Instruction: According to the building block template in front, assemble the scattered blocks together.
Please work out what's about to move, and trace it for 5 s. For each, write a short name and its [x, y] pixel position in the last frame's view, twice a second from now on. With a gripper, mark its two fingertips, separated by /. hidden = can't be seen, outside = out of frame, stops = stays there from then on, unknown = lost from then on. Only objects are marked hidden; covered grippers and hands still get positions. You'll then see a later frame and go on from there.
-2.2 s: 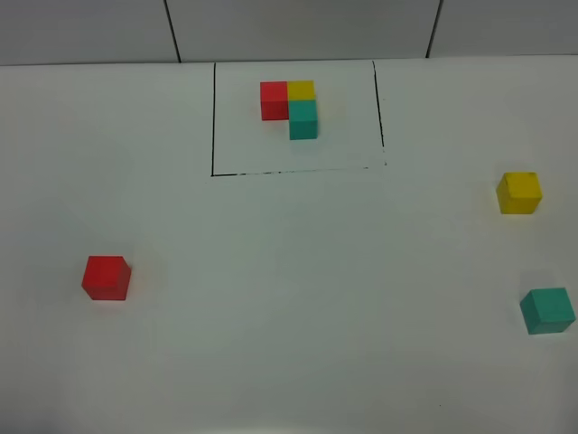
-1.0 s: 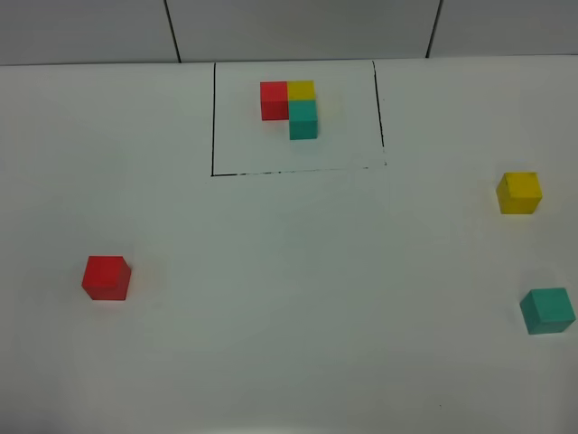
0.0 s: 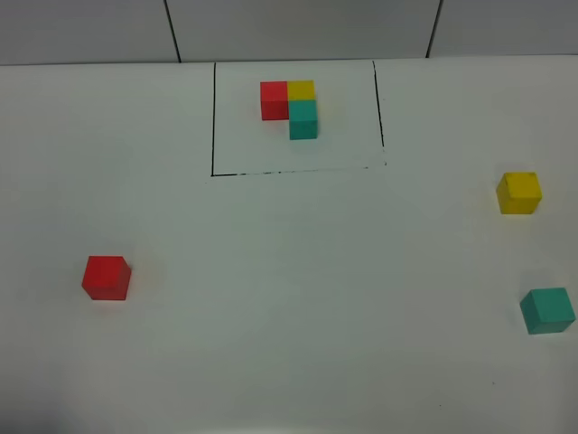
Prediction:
red cube: [107, 278] [107, 278] [107, 278] [107, 278] [107, 278] [107, 278] [107, 278] [107, 278] [104, 276] [178, 237] [237, 211]
left gripper: outside outside outside [32, 285]/[103, 287] [58, 283]/[128, 284] [68, 280]/[136, 280] [70, 282]/[136, 283] [77, 288]/[135, 289] [79, 280]/[124, 288] [164, 237]/[193, 257] [231, 209]/[245, 237]

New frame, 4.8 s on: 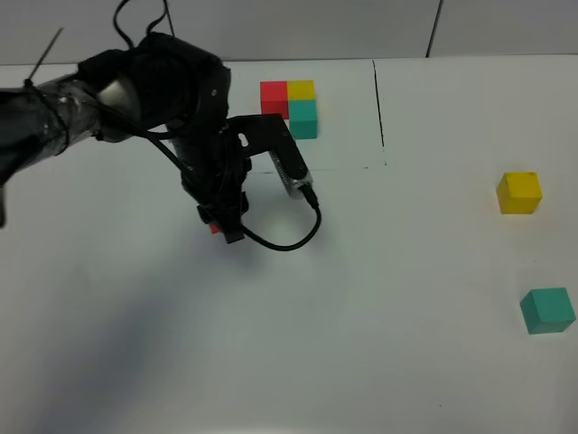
red cube: [223, 213] [258, 208] [280, 206] [287, 205] stops
left gripper: [215, 211]/[235, 239] [255, 206]/[261, 236] [280, 206]/[280, 236] [285, 207]/[284, 237] [286, 206]/[284, 237] [287, 202]/[286, 233] [290, 181]/[293, 214] [238, 134]/[256, 166] [110, 92]/[164, 121] [22, 94]/[97, 118] outside

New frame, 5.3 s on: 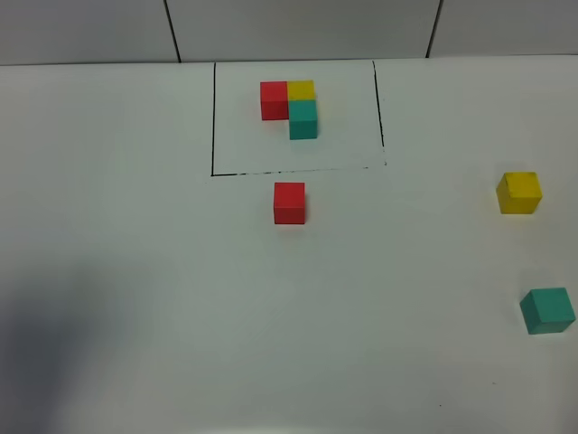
right gripper: outside outside outside outside outside outside outside outside outside [573, 289]/[576, 282] [552, 253]/[576, 245]

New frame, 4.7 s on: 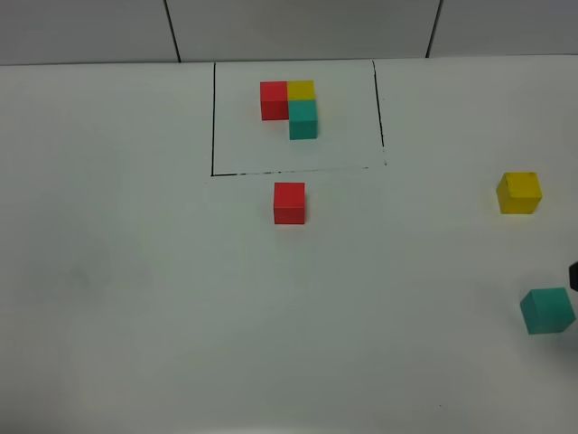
yellow cube: [519, 193] [519, 193] [519, 193] [519, 193] [520, 193] [519, 194] [453, 220] [390, 218] [360, 204] [347, 204] [334, 203]
right gripper: [573, 289]/[576, 282] [536, 226]/[576, 217] [507, 192]/[575, 183] [489, 193]/[566, 187] [492, 206]/[553, 202] [501, 214]/[537, 210] [452, 248]/[463, 224] [406, 250]/[396, 216] [380, 236]/[366, 203] [365, 235]/[354, 203] [350, 234]/[341, 203]

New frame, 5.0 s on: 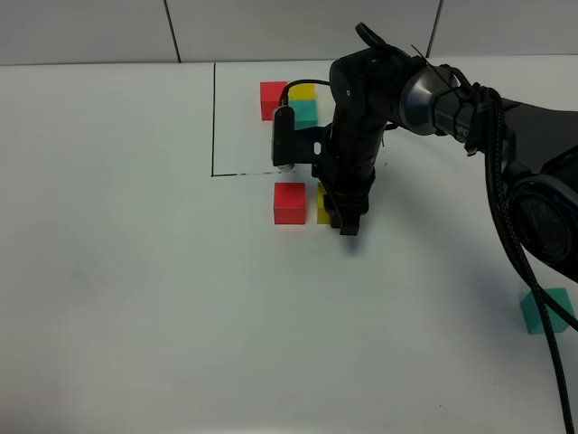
yellow cube: [333, 203] [328, 204] [317, 206] stops
right gripper: [349, 234]/[340, 203] [343, 236]/[334, 203] [331, 239]/[323, 205] [332, 239]/[323, 206] [333, 239]/[322, 206] [333, 241]/[322, 204] [328, 242]/[326, 190] [379, 249]/[390, 207] [444, 283]/[475, 253] [510, 316]/[561, 300] [524, 326]/[576, 314]

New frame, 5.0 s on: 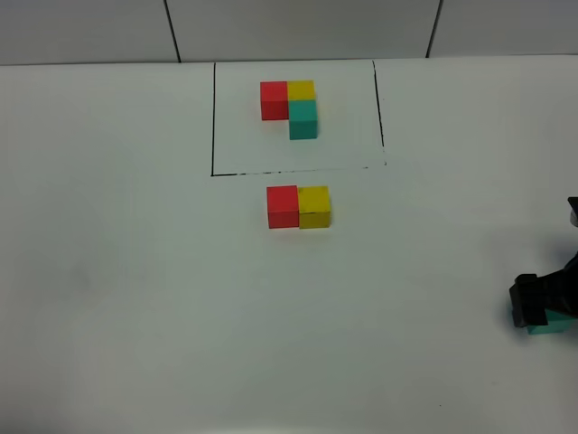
teal cube: [547, 311] [552, 312] [475, 292] [352, 268] [326, 253] [321, 246] [317, 240] [315, 235] stops
right gripper: [523, 326]/[576, 314] [534, 326]/[576, 315] [459, 304]/[505, 301] [333, 280]/[375, 274] [307, 268]/[346, 264] [302, 262]/[340, 259] [298, 256]/[336, 253] [296, 251]/[334, 247] [296, 250]/[334, 247] [284, 250]/[348, 242] [274, 249]/[361, 238]

